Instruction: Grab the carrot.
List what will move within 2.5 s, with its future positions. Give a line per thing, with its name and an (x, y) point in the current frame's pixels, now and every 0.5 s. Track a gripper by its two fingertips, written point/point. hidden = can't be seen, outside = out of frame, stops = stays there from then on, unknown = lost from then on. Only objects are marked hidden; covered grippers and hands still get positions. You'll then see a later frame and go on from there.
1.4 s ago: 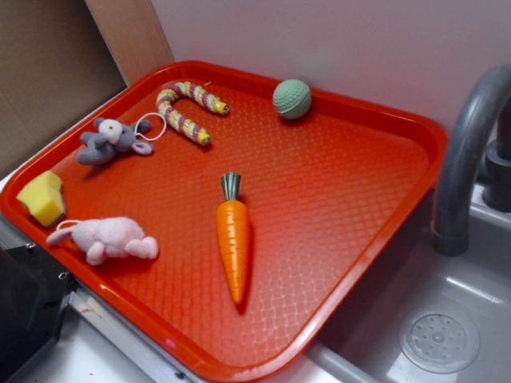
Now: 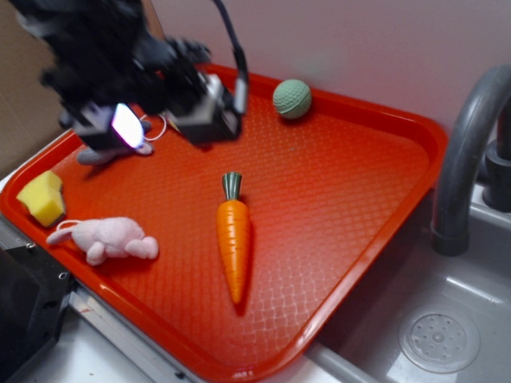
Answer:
orange toy carrot: (234, 235) (234, 235) (239, 235) (242, 234) (182, 148) (122, 63)
robot's right gripper: (143, 141)/(219, 135) (199, 210)/(272, 208) (226, 242)/(296, 239) (238, 251)/(290, 249) (210, 168)/(254, 173) (129, 47)/(165, 53)

